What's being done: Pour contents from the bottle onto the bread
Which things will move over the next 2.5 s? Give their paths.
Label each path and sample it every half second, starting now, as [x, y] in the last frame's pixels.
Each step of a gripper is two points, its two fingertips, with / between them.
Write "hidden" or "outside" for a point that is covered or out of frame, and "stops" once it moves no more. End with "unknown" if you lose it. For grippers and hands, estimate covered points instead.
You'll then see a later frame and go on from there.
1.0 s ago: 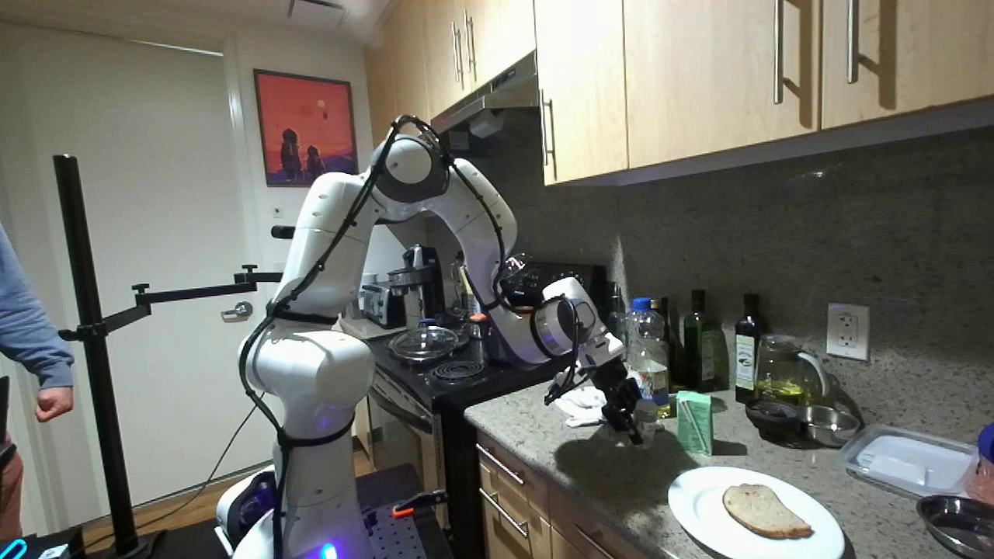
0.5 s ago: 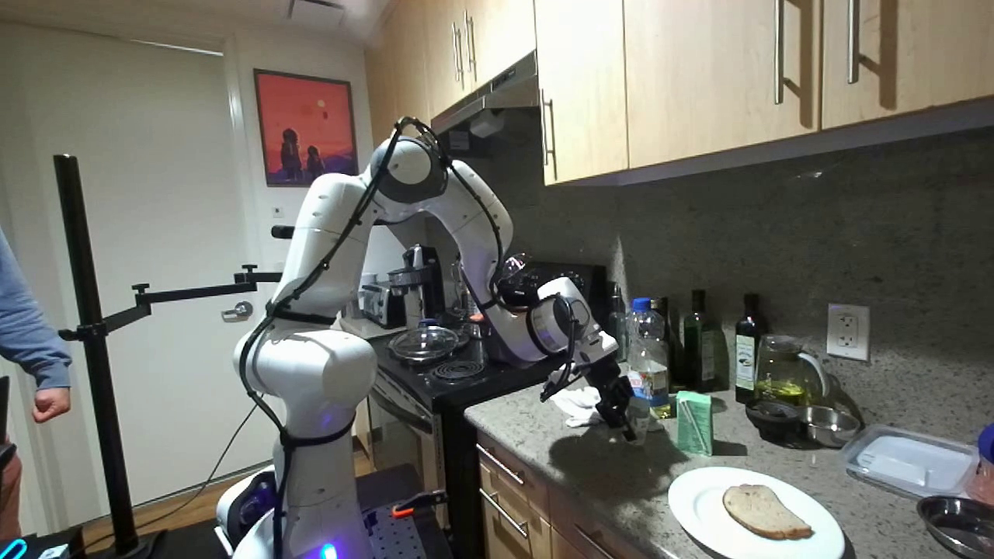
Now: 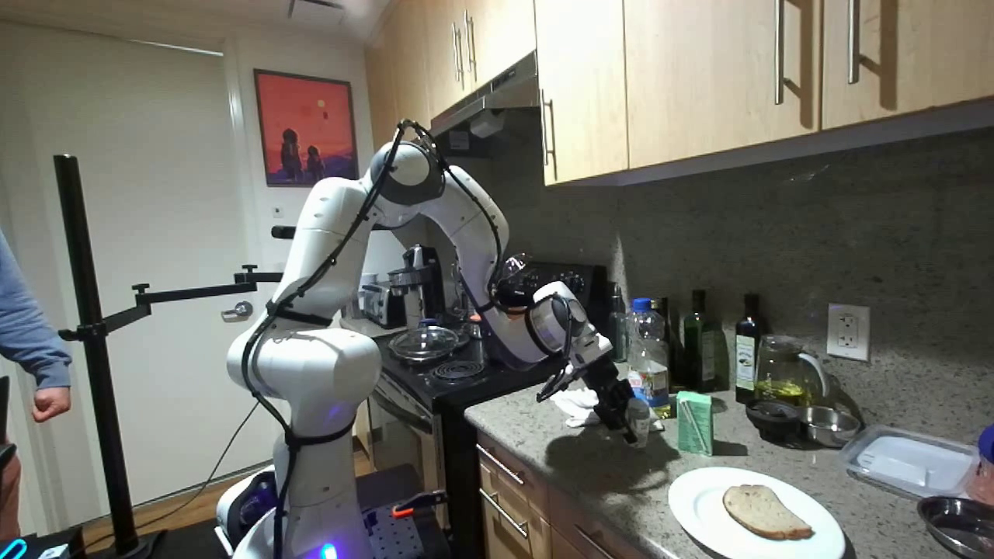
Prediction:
gripper: [633, 440]/[640, 429] [635, 443]/[642, 433] [635, 445]/[643, 435] [625, 450]/[639, 436] [619, 445]/[635, 428] [587, 417]/[600, 400]

